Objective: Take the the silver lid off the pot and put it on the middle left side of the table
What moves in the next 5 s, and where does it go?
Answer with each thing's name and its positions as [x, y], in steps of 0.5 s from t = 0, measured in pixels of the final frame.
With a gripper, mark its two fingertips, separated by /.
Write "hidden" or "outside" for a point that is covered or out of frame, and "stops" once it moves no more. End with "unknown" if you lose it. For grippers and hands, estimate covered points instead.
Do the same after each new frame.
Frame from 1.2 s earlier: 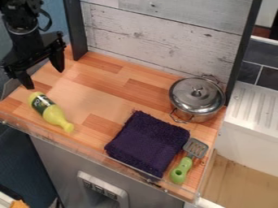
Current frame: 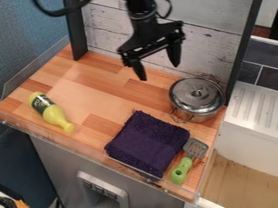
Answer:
silver pot lid: [197, 95] [197, 95] [197, 95] [197, 93] [198, 88] [162, 68] [104, 57] [55, 71] [49, 82] stops
black robot gripper: [144, 80]/[176, 66] [173, 86]/[206, 76] [183, 93]/[213, 86] [187, 92]/[211, 86] [190, 84]/[207, 79] [156, 64]/[169, 59] [97, 53]/[109, 47] [48, 67]/[60, 61] [42, 78]/[54, 73] [40, 83]/[55, 76] [36, 86]/[59, 75]

